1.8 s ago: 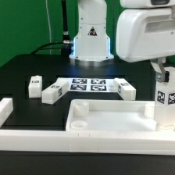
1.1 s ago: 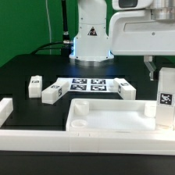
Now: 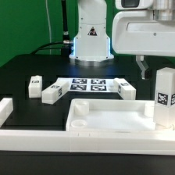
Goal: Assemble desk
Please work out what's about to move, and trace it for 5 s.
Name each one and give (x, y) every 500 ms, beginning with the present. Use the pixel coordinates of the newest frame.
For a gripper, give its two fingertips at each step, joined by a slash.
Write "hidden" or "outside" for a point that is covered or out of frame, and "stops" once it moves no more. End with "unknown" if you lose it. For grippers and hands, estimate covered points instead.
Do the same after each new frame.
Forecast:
gripper: (151, 79)/outside (150, 82)/outside (152, 84)/outside (154, 86)/outside (161, 84)/(173, 81) (159, 84)/outside (159, 83)/outside (160, 82)/(173, 85) (154, 82)/outside (151, 83)/outside (150, 85)/outside

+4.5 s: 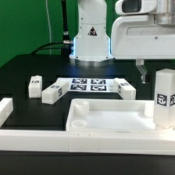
gripper: (151, 83)/outside (150, 85)/outside (151, 87)/outside (160, 85)/(172, 82) (159, 85)/(173, 83) (157, 84)/(173, 84) (157, 83)/(173, 85) (159, 83)/outside (147, 85)/outside (149, 88)/outside (154, 89)/outside

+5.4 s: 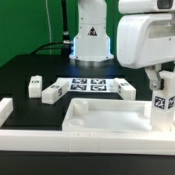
gripper: (159, 89)/(173, 85) (160, 88)/(173, 86) (157, 87)/(173, 86) (158, 86)/outside (157, 86)/(173, 87) (149, 86)/outside (151, 89)/outside (153, 90)/outside (158, 91)/outside (163, 90)/(173, 87) (160, 89)/(173, 88)

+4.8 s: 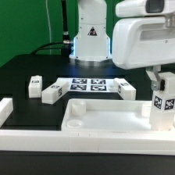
gripper: (162, 90)/(173, 87) (160, 89)/outside (158, 88)/outside (160, 87)/(173, 89) (152, 86)/outside (150, 88)/outside (148, 91)/outside (150, 92)/outside (155, 92)/outside (160, 90)/(173, 88) (155, 89)/(172, 89)

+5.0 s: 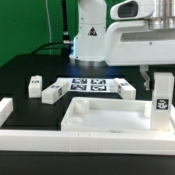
white tagged desk leg: (162, 102) (155, 102) (145, 102) stops
white square desk top: (116, 119) (113, 117) (109, 114) stops
gripper: (155, 89)/(172, 89) (152, 89)/(169, 90) (140, 88)/(155, 90) (141, 81)/(173, 86) (135, 73)/(167, 77) (134, 74)/(167, 78) (131, 72)/(165, 74) (129, 74)/(162, 75) (136, 80)/(165, 80) (134, 79)/(162, 79) (127, 80)/(153, 78)

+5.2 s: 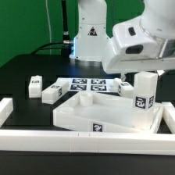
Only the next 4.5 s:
white tagged desk leg: (144, 101) (144, 101) (144, 101) (144, 101) (142, 101) (140, 101) (140, 101) (138, 101) (135, 101) (133, 101)
gripper: (127, 80)/(153, 78) (125, 83)/(148, 79) (124, 86)/(147, 82) (120, 87)/(143, 84) (118, 86)/(140, 83) (118, 89)/(140, 85) (118, 90)/(140, 87) (124, 89)/(134, 88) (123, 86)/(133, 85) (117, 69)/(128, 68)

